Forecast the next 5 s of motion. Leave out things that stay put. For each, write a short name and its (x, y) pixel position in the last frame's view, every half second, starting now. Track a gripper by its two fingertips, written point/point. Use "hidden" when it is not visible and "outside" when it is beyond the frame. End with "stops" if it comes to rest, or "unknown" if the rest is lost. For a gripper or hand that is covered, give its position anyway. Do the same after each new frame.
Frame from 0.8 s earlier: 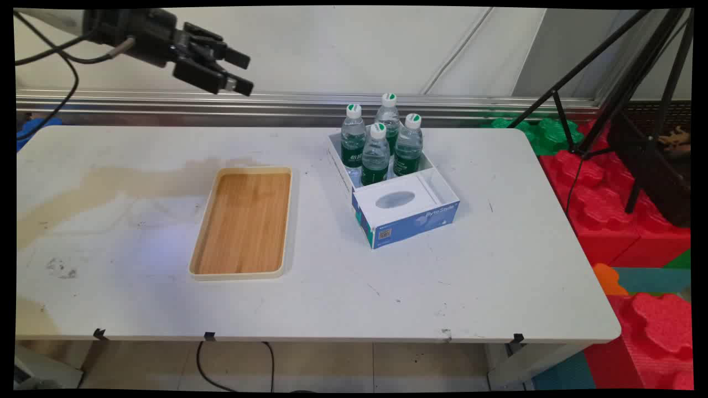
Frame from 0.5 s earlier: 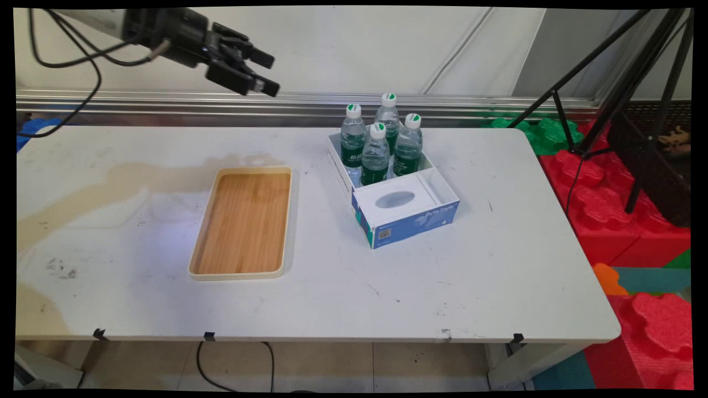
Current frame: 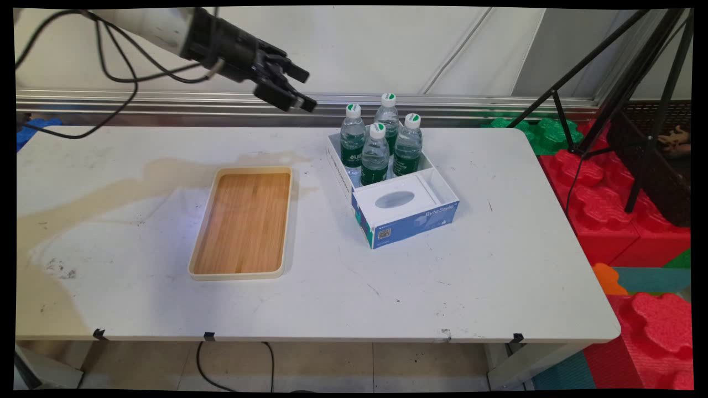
water bottle with green label: (375, 160) (375, 160) (375, 160) (375, 160) (375, 159) (375, 156) (375, 151) (373, 144) (366, 132) (336, 124) (307, 116)
black robot gripper: (315, 107)/(308, 76) (340, 130)/(333, 101) (360, 148)/(353, 118) (372, 157)/(365, 130) (379, 162)/(373, 137) (381, 163)/(375, 140) (383, 158)/(376, 137) (382, 150)/(375, 128) (373, 136)/(367, 114) (343, 129)/(337, 105) (313, 121)/(307, 95)

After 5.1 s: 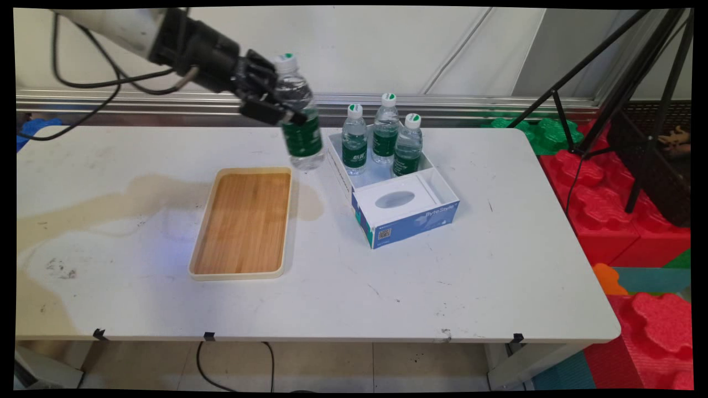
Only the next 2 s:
water bottle with green label: (299, 114) (266, 151) (238, 186) (244, 208) (252, 219)
black robot gripper: (305, 119)/(299, 93) (272, 155)/(267, 129) (244, 190)/(241, 164) (251, 212)/(247, 186) (258, 223)/(254, 198)

